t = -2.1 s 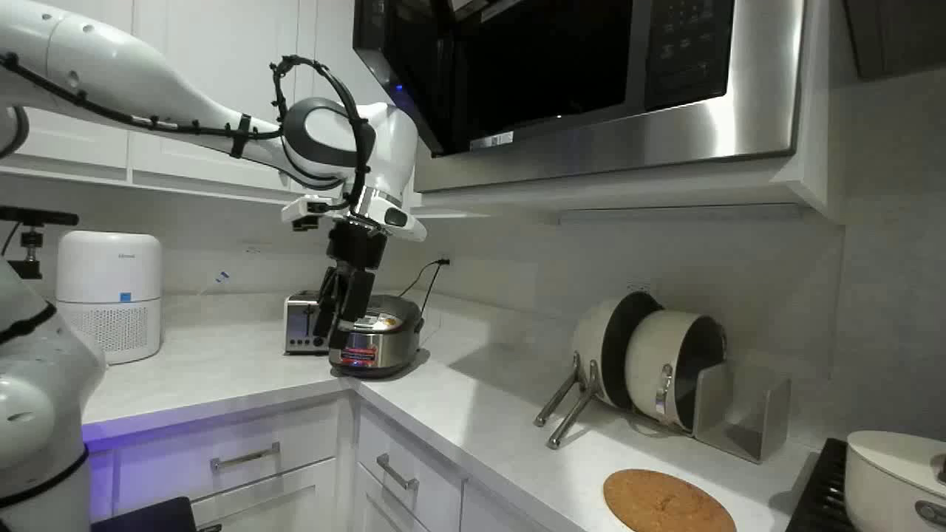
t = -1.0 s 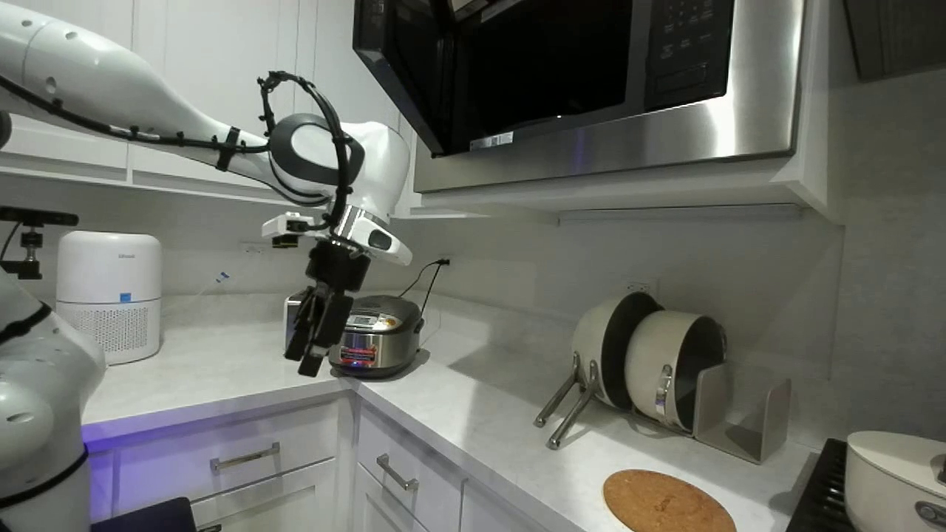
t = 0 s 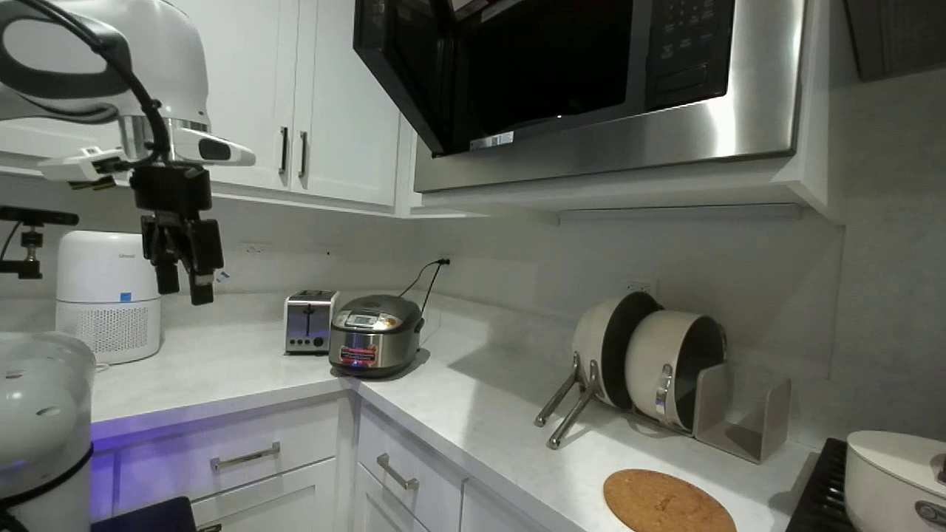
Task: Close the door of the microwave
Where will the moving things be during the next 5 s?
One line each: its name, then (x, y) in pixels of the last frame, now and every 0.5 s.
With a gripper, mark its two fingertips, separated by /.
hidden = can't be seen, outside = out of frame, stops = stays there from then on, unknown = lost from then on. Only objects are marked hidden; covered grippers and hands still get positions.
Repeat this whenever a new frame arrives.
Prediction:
black microwave door: (404, 52) (404, 52) (404, 52) (404, 52) (404, 52) (404, 52) (404, 52) (404, 52) (404, 52) (429, 52) (459, 53)
gripper: (204, 304)/(172, 294) (252, 239)/(213, 240) (265, 205)/(231, 212) (276, 155)/(249, 164) (285, 119)/(271, 128) (302, 96)/(299, 101) (323, 87)/(323, 87) (355, 86)/(355, 86) (392, 94)/(393, 95) (415, 81)/(415, 81) (427, 67)/(427, 67)

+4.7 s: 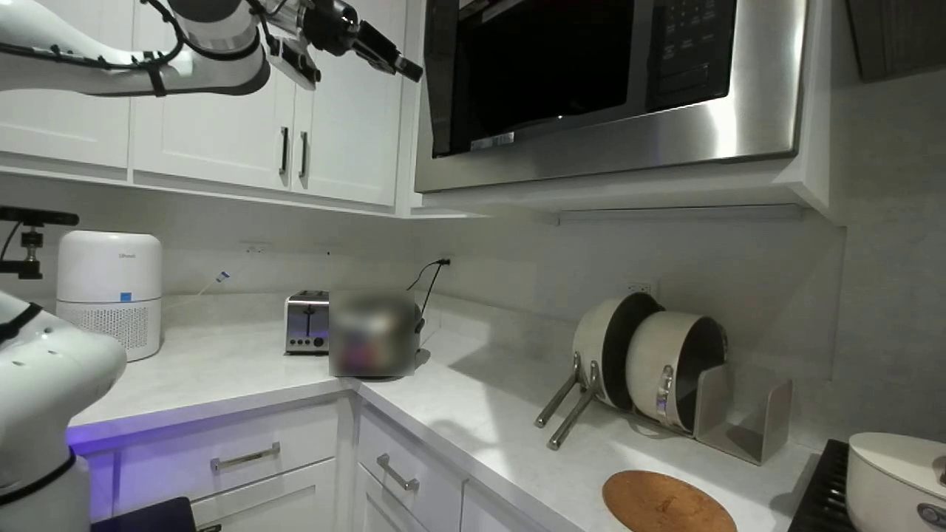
black microwave door: (440, 52) (468, 53) (476, 53) (477, 53) (486, 54) (509, 56) (530, 59) (538, 61) stops
gripper: (420, 74)/(420, 74) (431, 64)/(431, 65) (440, 67)/(440, 67) (444, 73)/(444, 74) (459, 90)/(459, 90) (492, 97)/(491, 97) (517, 105)/(517, 105) (530, 109)/(529, 109) (534, 109)/(534, 109) (538, 111)/(530, 114) (531, 102)/(505, 112)

